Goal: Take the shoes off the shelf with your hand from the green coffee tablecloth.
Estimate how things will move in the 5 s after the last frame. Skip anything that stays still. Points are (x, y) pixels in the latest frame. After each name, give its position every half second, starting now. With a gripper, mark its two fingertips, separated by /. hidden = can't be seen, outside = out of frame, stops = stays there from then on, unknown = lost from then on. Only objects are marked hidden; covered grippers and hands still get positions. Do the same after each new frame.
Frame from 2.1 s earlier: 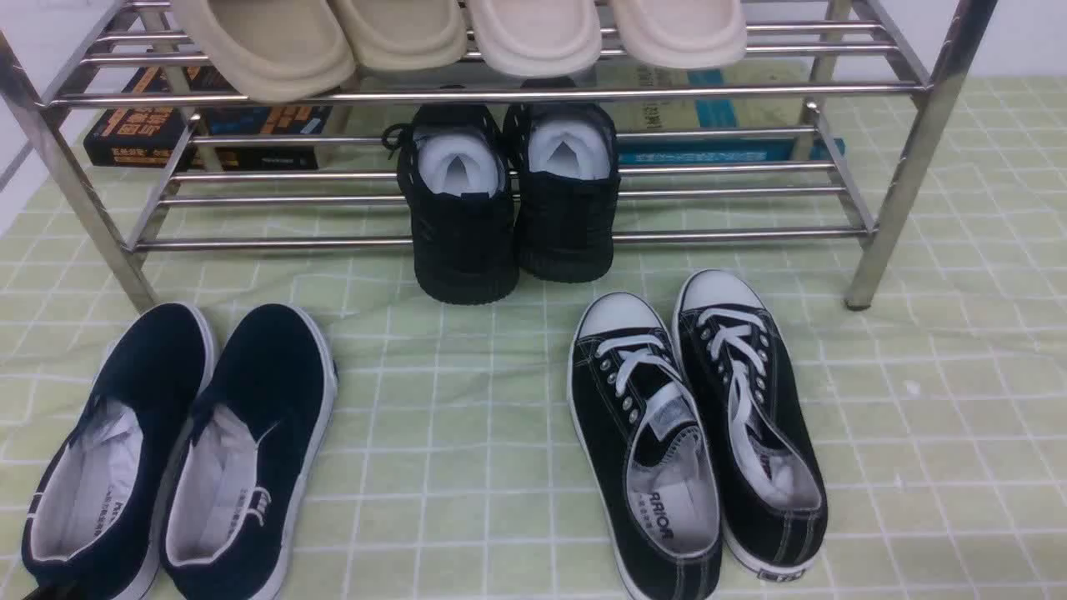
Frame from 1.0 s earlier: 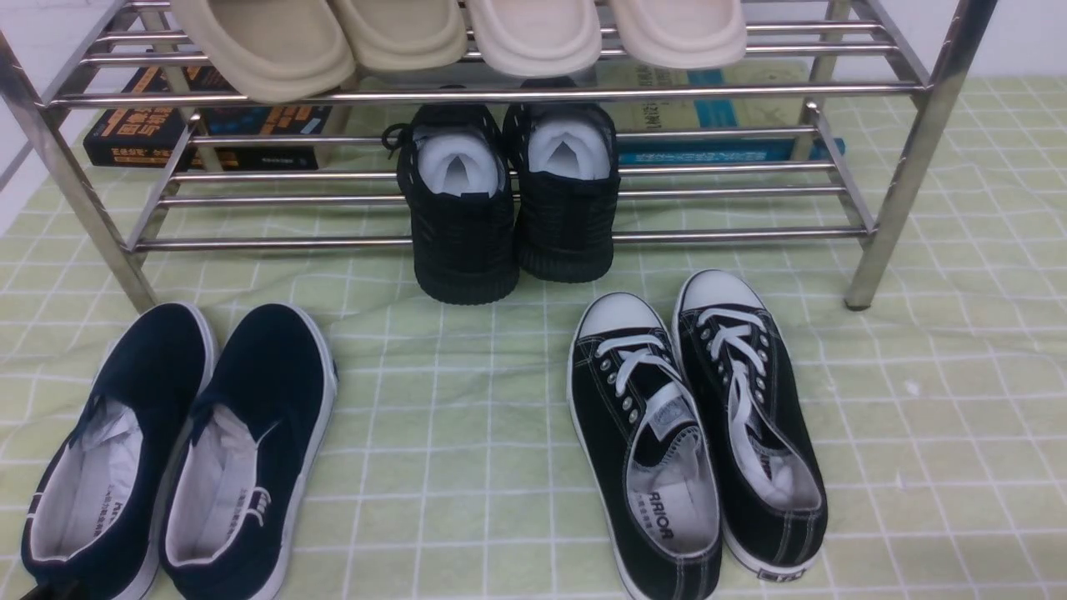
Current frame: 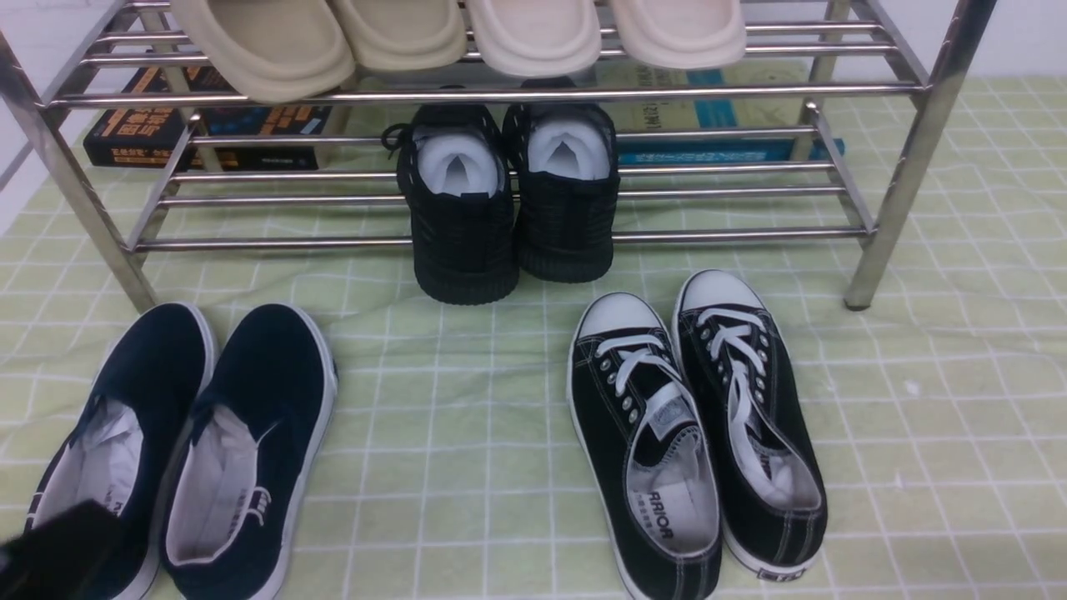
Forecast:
black knit sneaker: (457, 200) (457, 200) (457, 200) (457, 200) (460, 201) (435, 229) (408, 295) (394, 375) (380, 455) stops
robot's left gripper: (97, 533)/(98, 531) (122, 391)/(138, 383) (351, 248)/(403, 225) (400, 189)/(446, 161) (421, 216)/(453, 197) (402, 227)/(405, 225) (321, 314)/(324, 312) (331, 444)/(335, 442) (318, 462)/(325, 459) (280, 466)/(338, 442) (405, 273)/(405, 273)

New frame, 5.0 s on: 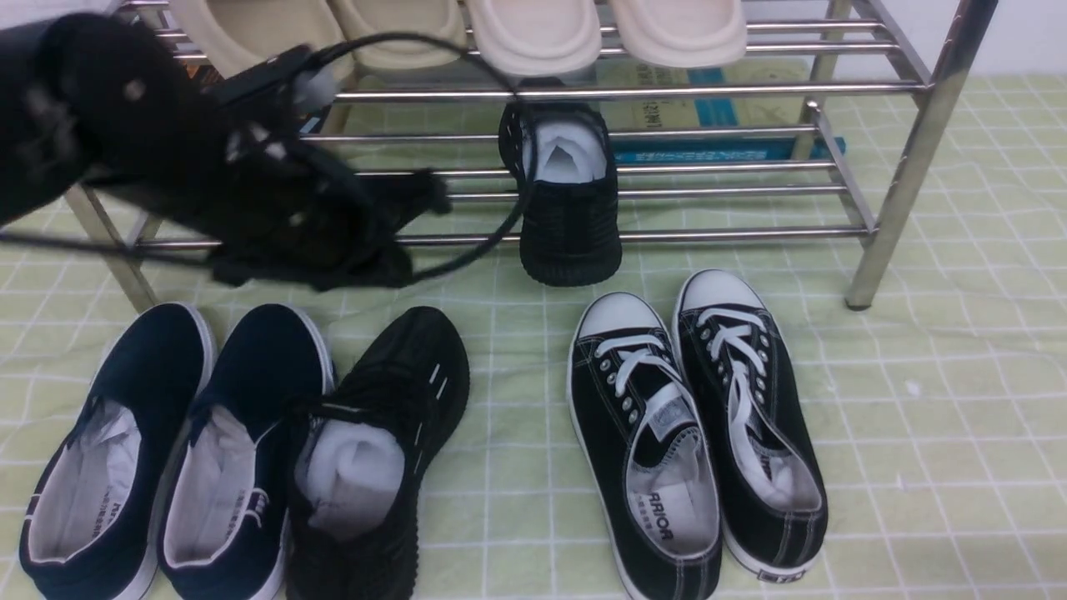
robot's left gripper: (405, 273)/(405, 273) (446, 251)/(468, 243) (361, 209)/(361, 209) (61, 270)/(61, 270) (136, 343)/(138, 343) (65, 363)/(67, 363) (82, 379)/(85, 379) (82, 380)/(86, 379) (81, 383)/(87, 382) (81, 383)/(87, 381) (69, 387)/(76, 385)
robot's right gripper: outside outside outside outside outside (715, 349)/(717, 348) (492, 214)/(524, 199) (499, 222)/(561, 184) (499, 188)/(556, 152) (524, 218)/(558, 201) (509, 194)/(510, 193)

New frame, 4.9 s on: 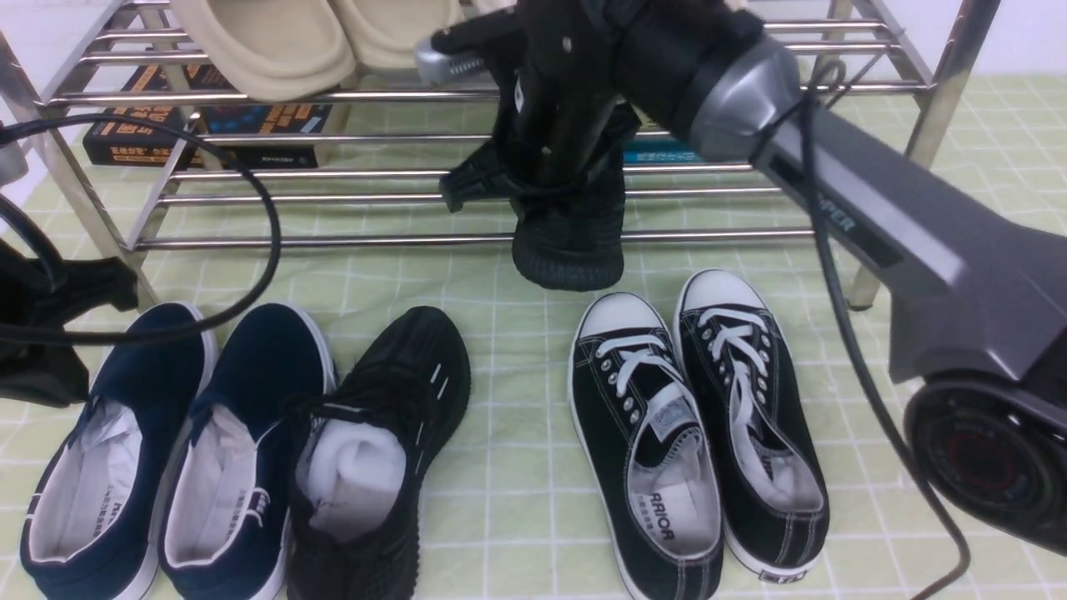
black knit sneaker: (568, 188) (490, 219) (542, 334) (532, 391) (517, 428) stops
robot's left gripper: (70, 386)/(76, 385) (68, 390)/(75, 388) (61, 391)/(69, 389) (60, 391)/(70, 389) (60, 391)/(70, 389) (58, 399)/(68, 397) (52, 398)/(62, 396) (52, 384)/(62, 382) (17, 392)/(27, 391) outside outside/(14, 418)
robot's right gripper: (521, 206)/(523, 206) (399, 207)/(402, 206) (497, 391)/(500, 389) (463, 434)/(468, 433) (426, 452)/(459, 453) (431, 325)/(481, 313) (691, 280)/(699, 275) (943, 468)/(943, 468) (945, 449)/(945, 448) (936, 473)/(937, 472) outside

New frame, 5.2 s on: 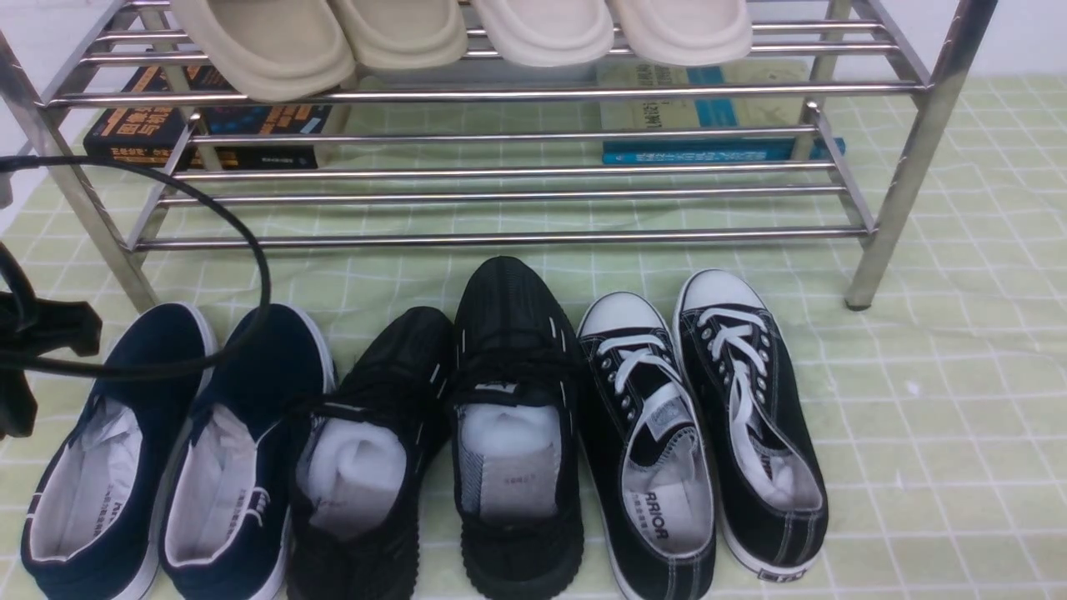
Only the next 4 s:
robot's left gripper: (1, 420)/(17, 418) outside outside (83, 304)/(83, 304) outside outside outside stops

